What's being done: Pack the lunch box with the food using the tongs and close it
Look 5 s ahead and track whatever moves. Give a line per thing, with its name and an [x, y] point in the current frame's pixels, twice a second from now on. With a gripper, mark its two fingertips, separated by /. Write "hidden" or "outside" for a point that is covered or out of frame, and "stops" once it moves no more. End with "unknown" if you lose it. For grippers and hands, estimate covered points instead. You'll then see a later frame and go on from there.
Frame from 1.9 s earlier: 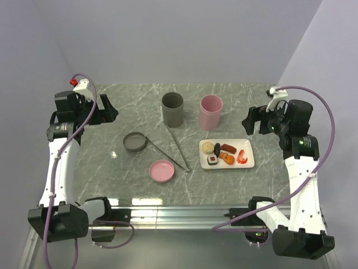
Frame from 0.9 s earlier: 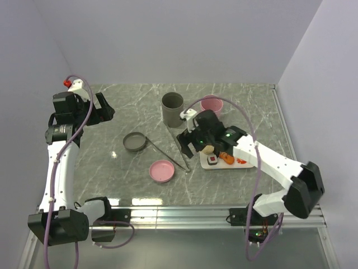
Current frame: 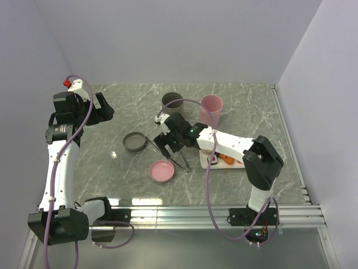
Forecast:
metal tongs: [171, 149] [171, 149] [171, 149] [171, 149] [171, 149] [171, 148] [173, 147] [176, 147] [178, 145] [183, 141] [206, 145]
robot's left gripper: [94, 114]/[113, 110] [93, 113]/[113, 109] [94, 113]/[113, 109] [94, 114]/[113, 109] [94, 114]/[113, 110] [94, 114]/[113, 110] [94, 114]/[113, 110] [94, 114]/[113, 110] [95, 114]/[114, 110] [101, 114]/[120, 113] [106, 114]/[123, 114]
robot's right gripper: [164, 154]/[176, 143] [166, 158]/[179, 147] [167, 158]/[180, 147] [170, 158]/[182, 147] [169, 160]/[181, 149] [168, 157]/[180, 147] [169, 157]/[180, 148] [172, 156]/[182, 147] [173, 153]/[182, 142] [180, 150]/[188, 138] [222, 148]/[231, 140]

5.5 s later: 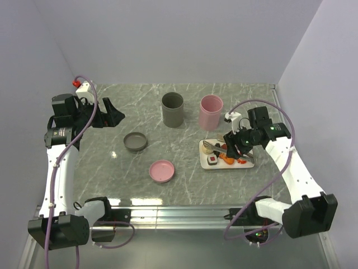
metal tongs: [228, 150] [227, 149] [225, 149] [225, 149] [225, 150] [229, 133] [236, 111] [235, 102] [235, 104] [235, 104] [237, 120]
round cream bun: [208, 148] [208, 148] [208, 148] [208, 148] [206, 147] [207, 126] [211, 98] [214, 93] [214, 97] hidden hidden
robot's right gripper: [227, 155]/[236, 149] [226, 156]/[234, 149] [225, 155]/[233, 149] [224, 156]/[231, 150] [225, 155]/[230, 152] [225, 147]/[229, 144] [234, 116]/[238, 114] [233, 107]/[238, 106] [232, 111]/[238, 108] [232, 108]/[239, 105] [234, 121]/[241, 117]

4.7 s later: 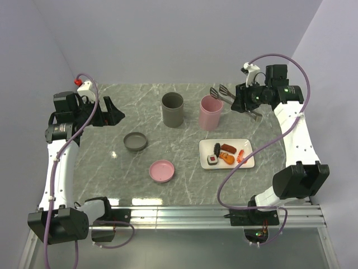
metal tongs: [235, 102] [237, 136] [234, 163] [233, 165] [232, 164] [230, 163] [228, 161] [227, 153] [227, 138] [231, 108] [232, 102]
sushi roll with red centre: [213, 160] [213, 160] [213, 160] [213, 160] [212, 160] [212, 159] [212, 158] [210, 149] [210, 133] [213, 101] [214, 94]
robot's right gripper: [232, 108]/[239, 104] [236, 147]/[243, 142] [233, 169]/[238, 164] [233, 170]/[240, 165] [231, 170]/[239, 165] [229, 168]/[236, 163] [227, 166]/[233, 162] [226, 158]/[231, 154] [227, 143]/[232, 139] [231, 106]/[237, 103] [229, 106]/[235, 103]

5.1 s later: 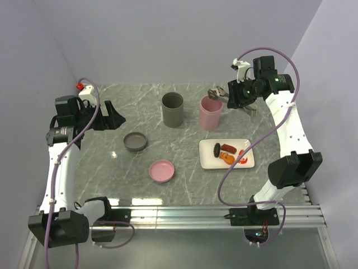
metal tongs: [232, 101] [236, 122] [239, 143] [235, 149] [234, 148] [229, 148] [227, 148] [228, 143] [228, 146] [227, 148] [225, 138]
black sea cucumber: [217, 150] [217, 150] [217, 150] [217, 150] [217, 150] [216, 150] [214, 149] [213, 149] [212, 150] [211, 149] [206, 139]
robot's right gripper: [228, 106]/[236, 103] [229, 115]/[237, 111] [236, 150]/[244, 146] [233, 154]/[241, 150] [232, 153]/[239, 149] [227, 154]/[234, 151] [227, 154]/[234, 150] [229, 149]/[235, 144] [230, 152]/[235, 146] [230, 155]/[234, 151] [227, 144]/[231, 141]

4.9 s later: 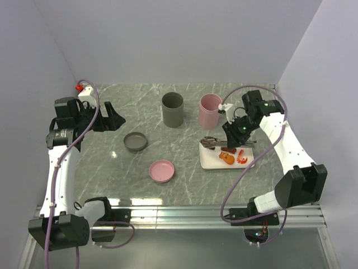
metal tongs: [226, 142] [214, 111] [199, 93] [194, 96] [196, 101] [212, 115] [236, 138] [247, 152] [247, 157] [243, 159] [242, 160]
black sea cucumber: [208, 145] [192, 108] [179, 89] [174, 94] hidden hidden hidden hidden hidden hidden hidden
robot's right gripper: [228, 148]/[232, 144] [215, 109]/[218, 106] [197, 98]/[201, 95] [192, 101]/[196, 99] [190, 104]/[196, 100] [210, 120]/[217, 115] [242, 150]/[248, 145] [247, 161]/[254, 155] [247, 163]/[253, 158] [242, 164]/[246, 159] [240, 165]/[245, 161]

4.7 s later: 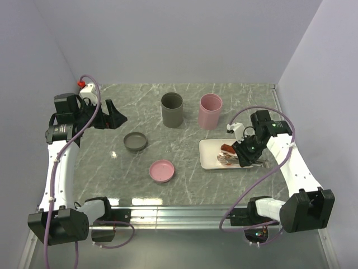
metal tongs: [242, 160] [241, 159] [240, 159] [239, 159] [238, 153] [231, 140] [211, 115] [192, 93] [189, 94] [198, 100] [228, 123]
orange chicken drumstick: [227, 159] [227, 159] [227, 160] [226, 160] [223, 155] [213, 140] [192, 114] [174, 92] hidden hidden hidden
robot's right gripper: [241, 166]/[245, 161] [240, 165]/[244, 160] [239, 164]/[243, 159] [239, 163]/[241, 160] [237, 156]/[239, 153] [231, 146]/[233, 143] [207, 104]/[209, 101] [189, 97]/[191, 95] [188, 98]/[191, 96] [189, 99]/[194, 94] [228, 130]/[235, 125]

